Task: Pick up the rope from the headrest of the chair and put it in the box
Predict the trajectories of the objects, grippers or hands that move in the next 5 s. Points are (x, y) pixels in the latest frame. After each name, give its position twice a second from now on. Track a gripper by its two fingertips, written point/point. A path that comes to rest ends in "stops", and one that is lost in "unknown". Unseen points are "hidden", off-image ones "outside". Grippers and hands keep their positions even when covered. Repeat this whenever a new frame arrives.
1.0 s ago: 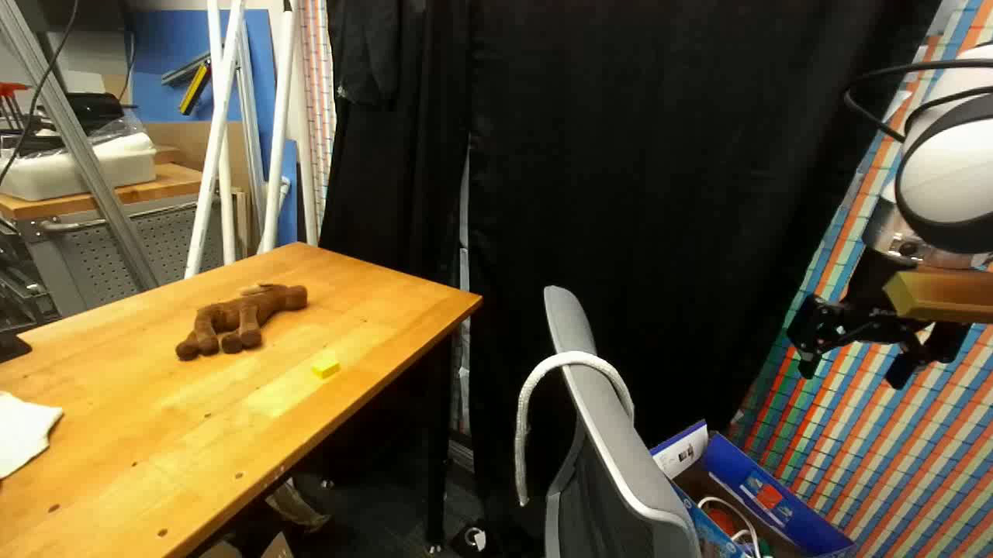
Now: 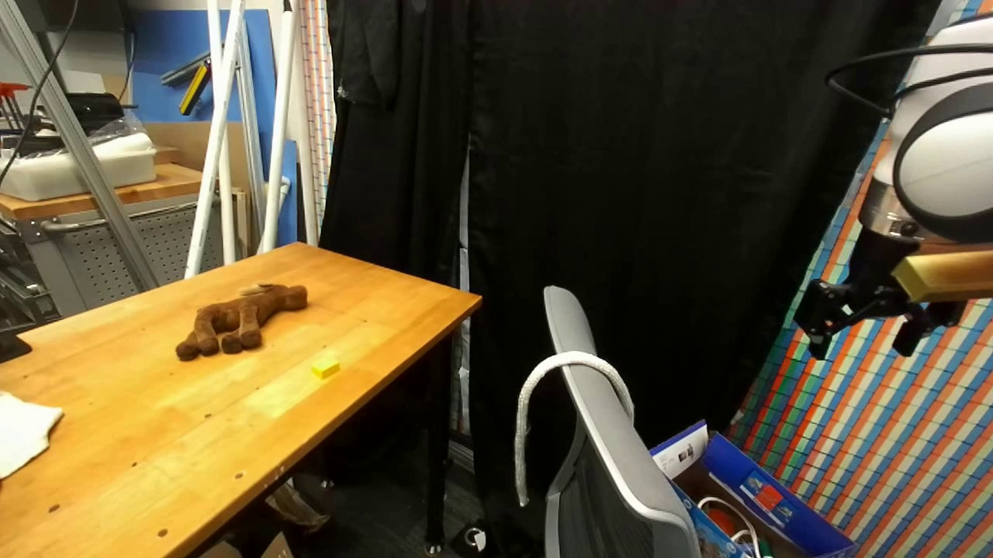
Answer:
white rope: (555, 387) (555, 387) (555, 387) (555, 387) (555, 387) (555, 389) (553, 397) (548, 383) (569, 346) (613, 304) (652, 318)
gray office chair: (610, 462) (610, 462) (610, 462) (610, 462) (610, 462) (608, 462) (608, 466) (600, 456) (598, 437) (599, 423) (599, 423)
gripper: (896, 352)/(818, 356) (846, 292)/(790, 316) (765, 299)/(737, 331) (704, 320)/(702, 359) (660, 318)/(683, 355) (603, 359)/(641, 393) (587, 384)/(619, 407) (594, 388)/(601, 394) (595, 338)/(598, 343) (647, 295)/(648, 300) (702, 346)/(701, 351)

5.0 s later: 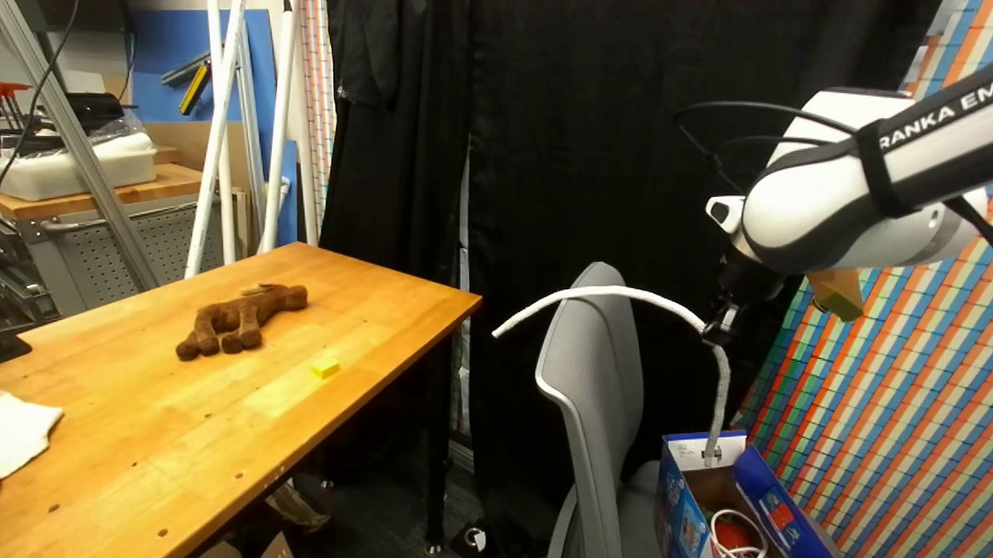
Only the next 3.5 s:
white rope: (652, 318) (669, 345) (673, 352) (730, 437) (745, 457) (711, 459) stops
gripper: (702, 346)/(701, 351) (717, 388)/(712, 392) (714, 409)/(708, 410) (766, 460)/(758, 459) (783, 479)/(773, 478) stops

